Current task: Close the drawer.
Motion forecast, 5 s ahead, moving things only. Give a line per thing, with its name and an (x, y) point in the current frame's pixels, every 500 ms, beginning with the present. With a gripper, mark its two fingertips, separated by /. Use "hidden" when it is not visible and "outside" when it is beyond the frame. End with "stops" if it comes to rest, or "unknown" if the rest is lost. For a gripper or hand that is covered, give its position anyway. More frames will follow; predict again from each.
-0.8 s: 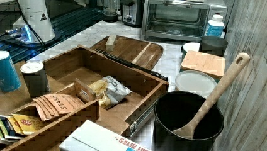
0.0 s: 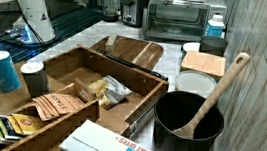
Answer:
wooden drawer with black handle: (104, 83) (104, 83) (104, 83) (104, 83) (104, 83) (104, 83) (98, 87) (85, 97) (70, 108) (58, 116) (58, 116)
bag of chips: (107, 92) (107, 92) (107, 92) (107, 92) (107, 92) (107, 92) (100, 97) hidden hidden hidden hidden
black robot gripper: outside outside (144, 53)/(147, 54) (143, 61)/(146, 62) (144, 66)/(148, 67) (145, 70)/(148, 72) (135, 74)/(138, 75) (120, 82)/(124, 83) (106, 94)/(109, 95) (96, 100)/(100, 102) (96, 100)/(100, 102)

